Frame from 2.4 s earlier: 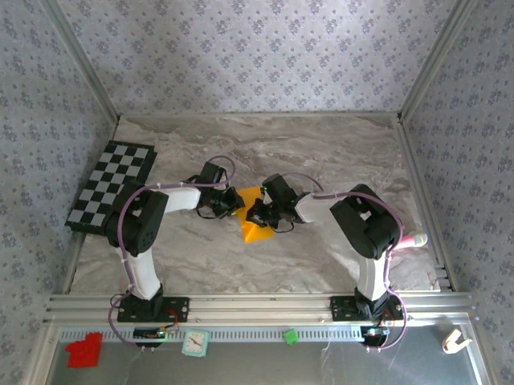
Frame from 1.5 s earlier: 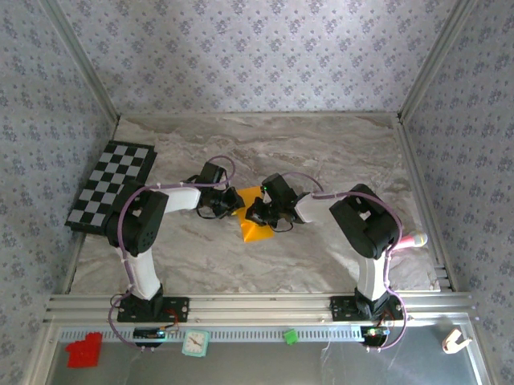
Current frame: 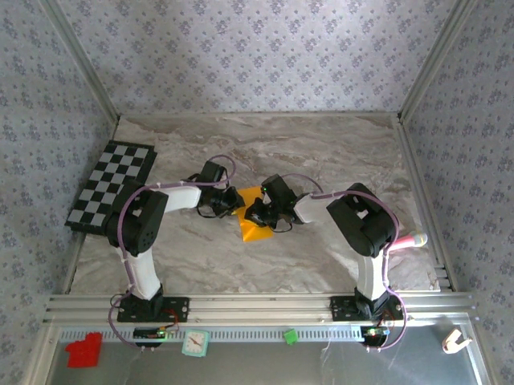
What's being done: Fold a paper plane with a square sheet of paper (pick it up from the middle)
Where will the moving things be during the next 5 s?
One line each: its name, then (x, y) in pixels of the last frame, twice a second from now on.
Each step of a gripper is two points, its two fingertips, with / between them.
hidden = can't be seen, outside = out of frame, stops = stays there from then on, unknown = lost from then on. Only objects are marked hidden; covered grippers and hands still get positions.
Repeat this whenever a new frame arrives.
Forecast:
robot's left gripper: (242, 209)/(244, 207) (225, 194)/(230, 189) (233, 211)/(235, 209) (242, 218)/(242, 218) (242, 218)/(242, 217) (241, 218)/(242, 218) (241, 218)/(242, 218) (241, 217)/(242, 217) (246, 229)/(248, 227) (250, 231)/(250, 230) (250, 230)/(251, 230)

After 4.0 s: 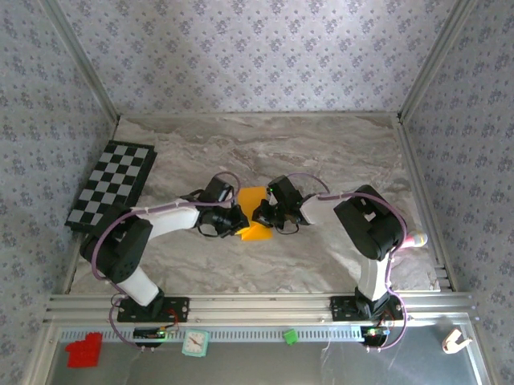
robot's left gripper: (246, 228)/(248, 227) (249, 231)/(250, 230) (250, 230)/(251, 230) (250, 232)/(250, 232) (243, 241)/(244, 240) (244, 225)/(246, 224) (244, 223)/(246, 222) (243, 224)/(243, 224) stops
robot's right gripper: (254, 221)/(255, 221) (254, 221)/(255, 221) (254, 221)/(255, 221) (254, 221)/(255, 221) (255, 221)/(255, 221) (254, 221)/(255, 221) (252, 218)/(253, 218) (252, 217)/(253, 218) (252, 217)/(252, 217) (263, 206)/(264, 206) (259, 204)/(259, 204)

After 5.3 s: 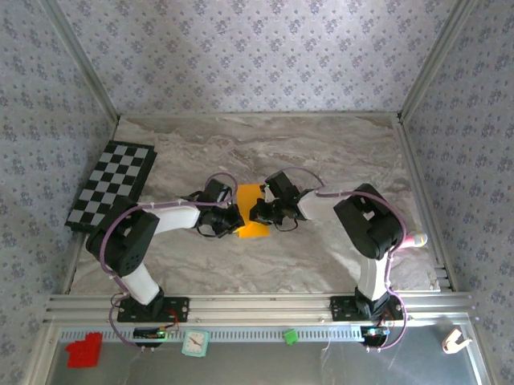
orange paper sheet: (252, 211) (252, 211) (251, 211) (251, 211) (251, 211) (251, 210) (251, 210) (252, 199) (248, 171) (245, 167) (244, 170)
robot's left gripper: (242, 227)/(243, 227) (242, 228)/(243, 228) (242, 224)/(246, 221) (241, 215)/(245, 213) (238, 220)/(241, 218) (238, 220)/(241, 217) (238, 219)/(241, 217) (219, 203)/(231, 190) (235, 188)/(244, 171) (242, 181)/(246, 172) (243, 179)/(244, 176)
robot's right gripper: (251, 219)/(251, 219) (259, 213)/(259, 213) (270, 198)/(275, 200) (259, 207)/(267, 212) (255, 211)/(262, 216) (251, 212)/(256, 216) (249, 215)/(251, 216) (255, 200)/(255, 200) (251, 174)/(251, 174) (250, 170)/(250, 170) (251, 170)/(251, 171)

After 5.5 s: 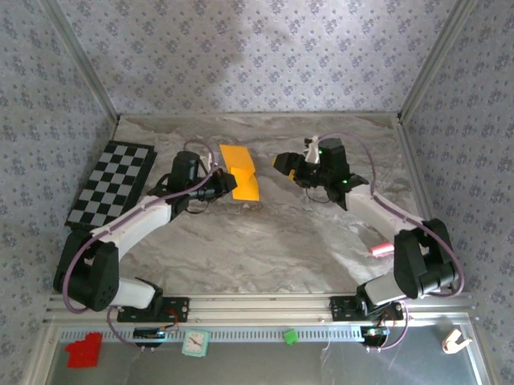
orange paper sheet: (242, 172) (233, 185) (228, 196) (228, 202) (231, 203) (238, 205) (245, 207) (248, 209) (251, 210) stops
robot's left gripper: (238, 183)/(239, 183) (218, 187)/(220, 188) (225, 207)/(231, 208) (225, 202)/(245, 197) (178, 207)/(200, 189) (172, 210)/(192, 191) (180, 210)/(198, 192) (206, 212)/(223, 197) (222, 222)/(235, 211) (230, 227)/(239, 221) (232, 232)/(241, 226)
robot's right gripper: (273, 163)/(283, 171) (298, 165)/(318, 177) (312, 169)/(331, 183) (304, 177)/(323, 190) (241, 189)/(263, 194) (216, 203)/(238, 205) (235, 207)/(255, 211) (250, 206)/(267, 209) (253, 211)/(266, 215) stops

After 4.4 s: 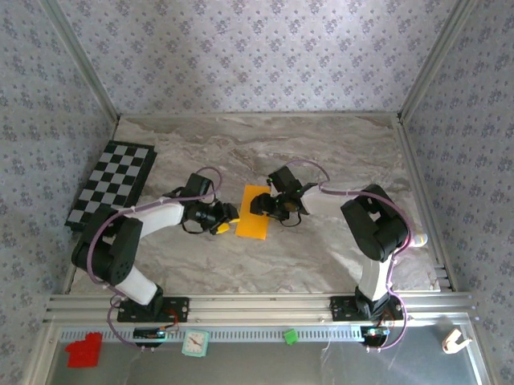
robot's left gripper: (229, 227)/(239, 220) (232, 231)/(241, 226) (233, 232)/(241, 226) (237, 232)/(245, 226) (242, 223)/(247, 219) (242, 218)/(245, 216) (245, 213)/(245, 213) stops
robot's right gripper: (253, 211)/(266, 215) (253, 211)/(266, 215) (253, 211)/(265, 214) (254, 211)/(266, 214) (254, 211)/(266, 214) (255, 211)/(266, 214) (255, 211)/(267, 213) (254, 202)/(275, 195) (250, 228)/(265, 211) (251, 230)/(262, 215) (251, 222)/(260, 211)

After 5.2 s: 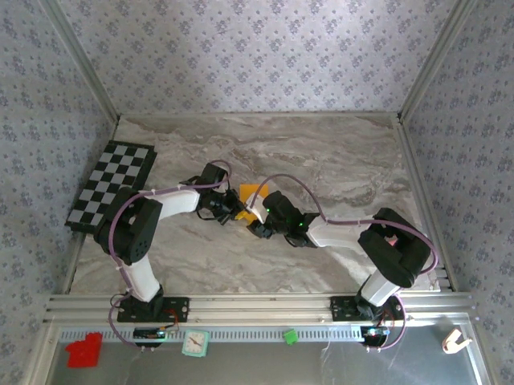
orange paper sheet: (255, 208) (255, 207) (253, 208) (249, 214) (248, 219) stops
robot's left gripper: (245, 214)/(246, 213) (244, 214)/(245, 213) (229, 204)/(235, 198) (240, 200)/(246, 194) (240, 208)/(242, 206) stops
robot's right gripper: (250, 223)/(258, 213) (251, 221)/(253, 219) (249, 226)/(249, 225) (246, 233)/(246, 233) (246, 238)/(246, 238) (255, 227)/(256, 227) stops

